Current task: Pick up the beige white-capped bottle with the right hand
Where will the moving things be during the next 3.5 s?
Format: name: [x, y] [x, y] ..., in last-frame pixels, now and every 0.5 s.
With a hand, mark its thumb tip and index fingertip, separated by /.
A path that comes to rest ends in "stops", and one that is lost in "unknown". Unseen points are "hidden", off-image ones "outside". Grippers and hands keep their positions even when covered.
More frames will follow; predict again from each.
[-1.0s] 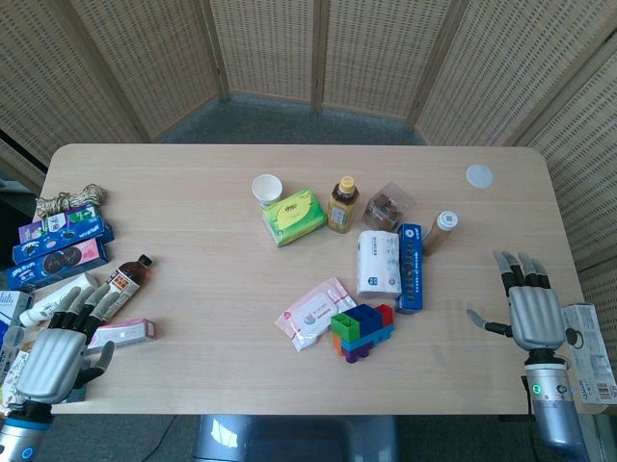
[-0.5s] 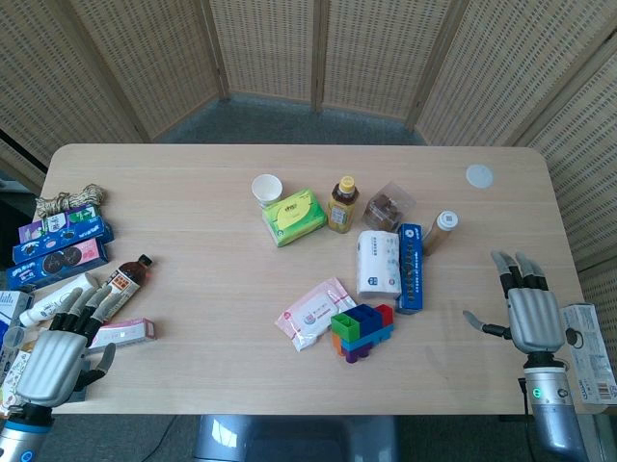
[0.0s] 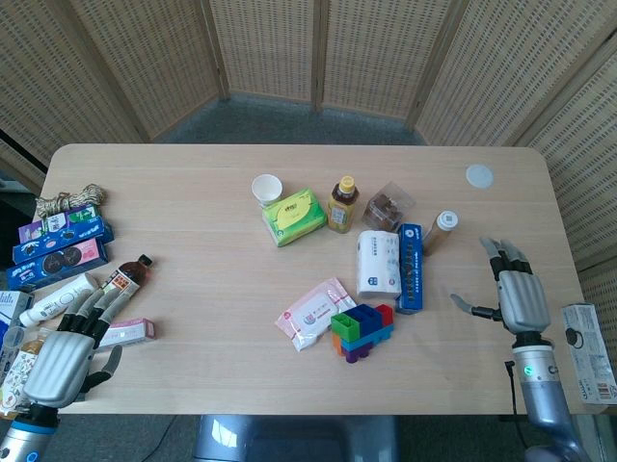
beige white-capped bottle: [439, 233] [439, 233] [439, 233] [439, 233] [437, 232] [442, 235] [457, 232] [492, 229]
left robot hand: [120, 346]/[132, 293] [116, 349]/[126, 295] [119, 347]/[128, 295] [116, 349]/[124, 295] [109, 350]/[115, 300] [108, 350]/[113, 301] [110, 353]/[117, 304] [105, 360]/[113, 311]
right robot hand: [452, 295]/[483, 238] [427, 258]/[455, 210] [433, 242]/[461, 201] [430, 242]/[458, 206] [422, 246]/[448, 202] [425, 248]/[443, 211] [441, 244]/[459, 208] [472, 242]/[494, 201]

